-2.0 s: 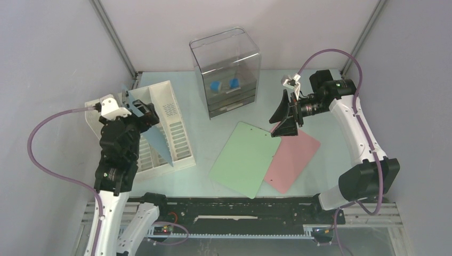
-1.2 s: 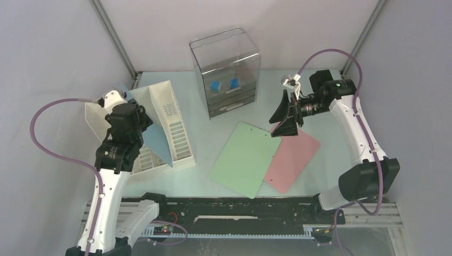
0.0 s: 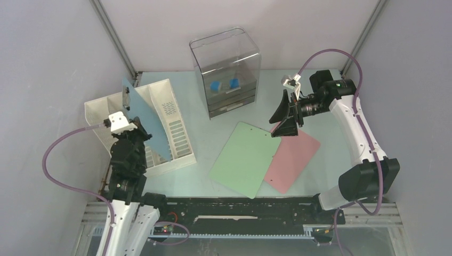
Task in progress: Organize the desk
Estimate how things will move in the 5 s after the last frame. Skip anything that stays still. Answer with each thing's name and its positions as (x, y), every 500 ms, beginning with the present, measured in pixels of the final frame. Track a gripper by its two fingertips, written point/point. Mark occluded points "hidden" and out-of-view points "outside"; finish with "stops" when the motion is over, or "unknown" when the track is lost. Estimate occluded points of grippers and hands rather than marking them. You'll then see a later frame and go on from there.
robot's left gripper: (137, 117)/(137, 117) (141, 118)/(141, 118) (128, 121)/(151, 115) (142, 121)/(164, 120) (170, 125)/(186, 132) (207, 135)/(223, 146) (240, 149)/(260, 161) (257, 165)/(273, 177) (257, 175)/(271, 186) (254, 178)/(265, 187) (252, 175)/(260, 182)
robot's right gripper: (271, 134)/(269, 122) (272, 134)/(270, 122) (272, 134)/(270, 122) (274, 133)/(272, 121) (278, 129)/(277, 118) (280, 126)/(280, 116) (283, 124)/(284, 114) stops

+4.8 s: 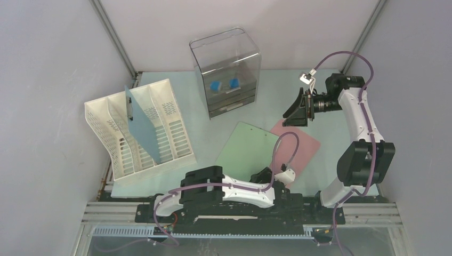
green clipboard: (246, 159) (240, 157) (235, 154) (234, 152) (233, 149) (230, 146) (228, 142) (226, 141) (227, 141) (228, 143) (229, 146)
robot's left gripper: (253, 176)/(262, 184) (252, 177)/(255, 179) (247, 173)/(247, 173) (244, 162)/(244, 162) (240, 156)/(240, 156) (232, 148)/(232, 148) (232, 151)/(232, 151) (228, 149)/(228, 149) (230, 151)/(230, 151) (232, 153)/(232, 153) (229, 152)/(238, 156)
robot's right gripper: (283, 123)/(284, 116) (283, 123)/(284, 116) (283, 123)/(284, 116) (282, 121)/(283, 116) (280, 118)/(283, 115) (281, 117)/(285, 113) (277, 120)/(280, 115) (260, 125)/(264, 121) (250, 121)/(259, 121) (249, 117)/(255, 119) (251, 120)/(251, 120)

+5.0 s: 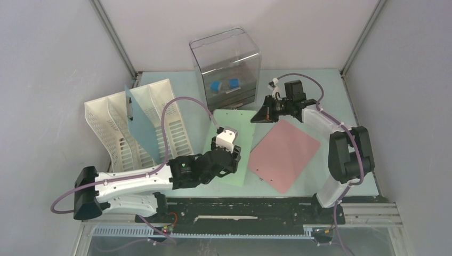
green clipboard: (230, 146) (232, 143) (236, 138) (238, 137) (241, 136) (243, 135) (227, 138) (210, 140) (192, 140) (169, 135) (158, 125)
robot's left gripper: (228, 151)/(240, 156) (229, 145)/(248, 154) (232, 133)/(254, 138) (243, 133)/(260, 138) (242, 131)/(255, 135) (246, 131)/(246, 132) (231, 130)/(231, 130) (214, 137)/(214, 137) (188, 131)/(188, 131) (161, 126)/(161, 126) (153, 115)/(153, 115)
robot's right gripper: (251, 121)/(251, 121) (253, 117)/(253, 117) (257, 113)/(257, 113) (260, 112)/(260, 112) (259, 112)/(259, 112) (258, 111)/(258, 111) (256, 113)/(257, 113) (259, 112)/(260, 111) stops

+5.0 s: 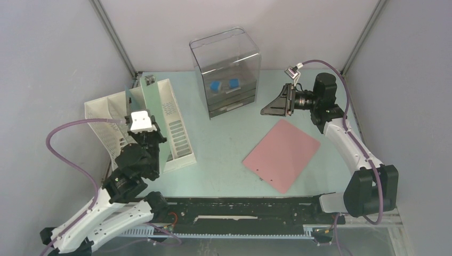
green clipboard: (157, 124) (164, 118) (169, 117) (170, 117) (171, 117) (171, 117) (170, 117) (168, 115) (167, 111) (169, 115) (168, 118)
robot's left gripper: (153, 115)/(153, 115) (162, 112)/(162, 112) (161, 116)/(173, 113) (152, 111)/(175, 104) (159, 110)/(173, 105) (166, 108)/(166, 108) (160, 111)/(160, 111) (162, 110)/(162, 110) (161, 109)/(161, 109) (165, 113)/(167, 112) (155, 111)/(178, 108)

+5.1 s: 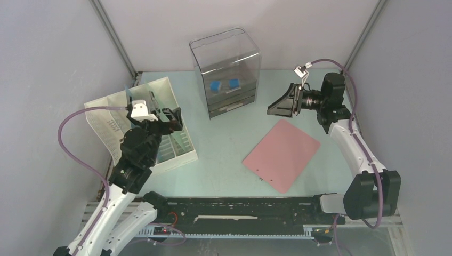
green clipboard: (167, 118) (174, 115) (176, 115) stops
robot's left gripper: (157, 110)/(180, 108) (179, 115)/(198, 117) (197, 123)/(212, 127) (225, 140)/(240, 149) (240, 151)/(256, 158) (249, 149)/(264, 153) (250, 148)/(265, 152) (248, 149)/(263, 153) (250, 145)/(265, 149) (252, 151)/(266, 153) (253, 150)/(266, 151)
robot's right gripper: (268, 111)/(268, 107) (276, 108)/(277, 104) (277, 108)/(278, 104) (280, 107)/(281, 102) (282, 106)/(283, 102) (283, 105)/(285, 102) (284, 124)/(294, 111) (289, 150)/(299, 134) (295, 180)/(295, 160) stops

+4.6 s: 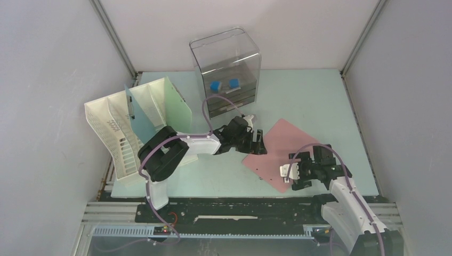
pink clipboard: (282, 156) (280, 153) (277, 150) (275, 145) (273, 139) (272, 137) (273, 132) (275, 125) (277, 119) (281, 121) (280, 125)
robot's left gripper: (253, 151)/(267, 153) (251, 150)/(265, 150) (249, 150)/(262, 150) (247, 147)/(260, 147) (246, 147)/(260, 147) (245, 147)/(259, 147) (243, 139)/(258, 140) (237, 118)/(252, 124) (227, 124)/(241, 136) (240, 132)/(252, 152) (237, 113)/(248, 135)
robot's right gripper: (294, 178)/(292, 159) (292, 178)/(293, 159) (290, 170)/(294, 150) (286, 162)/(290, 144) (283, 150)/(285, 138) (282, 145)/(282, 145) (284, 148)/(284, 148) (286, 142)/(286, 142) (293, 131)/(293, 131) (297, 133)/(297, 133) (295, 138)/(295, 138)

